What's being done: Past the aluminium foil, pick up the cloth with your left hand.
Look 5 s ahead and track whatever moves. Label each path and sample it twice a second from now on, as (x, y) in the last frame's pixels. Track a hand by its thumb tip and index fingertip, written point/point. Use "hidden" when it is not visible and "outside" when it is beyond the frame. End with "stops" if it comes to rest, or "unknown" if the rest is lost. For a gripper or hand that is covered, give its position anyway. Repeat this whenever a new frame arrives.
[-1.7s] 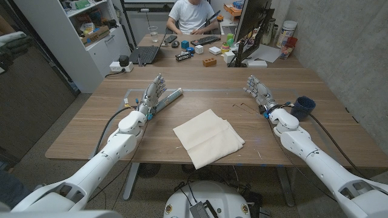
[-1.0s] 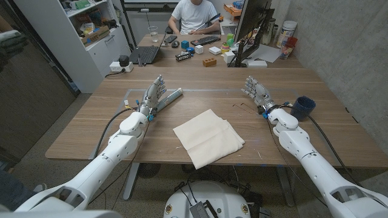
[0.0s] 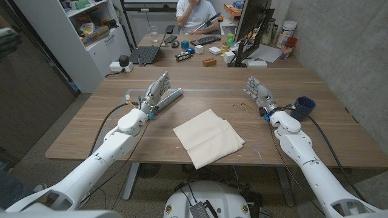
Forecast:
left robot hand: (163, 81)/(167, 72) (168, 80)/(168, 72) (174, 80)/(170, 73) (179, 81)/(172, 74) (183, 88)/(178, 78) (189, 93)/(184, 80) (198, 99)/(196, 84) (207, 108)/(206, 92) (211, 116)/(212, 100) (214, 123)/(216, 106) (218, 128)/(220, 110)
right robot hand: (244, 90)/(251, 76) (243, 89)/(251, 75) (242, 88)/(250, 75) (242, 87)/(250, 74) (240, 86)/(248, 73) (239, 85)/(247, 72) (238, 84)/(246, 70) stops

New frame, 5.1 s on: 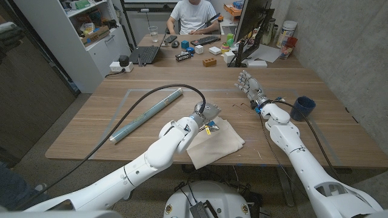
left robot hand: (218, 128)/(221, 111) (222, 133)/(224, 115) (222, 135)/(224, 120) (222, 137)/(222, 124) (222, 139)/(221, 127) (218, 136)/(221, 127) (219, 134)/(221, 127) (219, 133)/(221, 127) (219, 132)/(221, 126) (219, 130)/(221, 124) (219, 128)/(221, 121)

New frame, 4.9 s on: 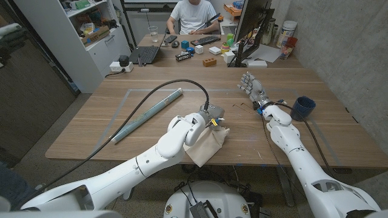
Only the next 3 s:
cream folded cloth: (205, 139) (206, 132) (207, 124) (208, 116) (210, 105) (210, 93) (209, 81)
left robot hand: (219, 130)/(221, 123) (219, 122)/(222, 116) (219, 114)/(223, 108) (220, 105)/(224, 99) (222, 90)/(226, 84) (224, 76)/(228, 69) (224, 62)/(228, 55)
right robot hand: (238, 85)/(247, 72) (237, 84)/(247, 71) (236, 82)/(246, 69) (236, 81)/(246, 67) (236, 79)/(246, 65) (237, 77)/(246, 63) (238, 75)/(246, 61)

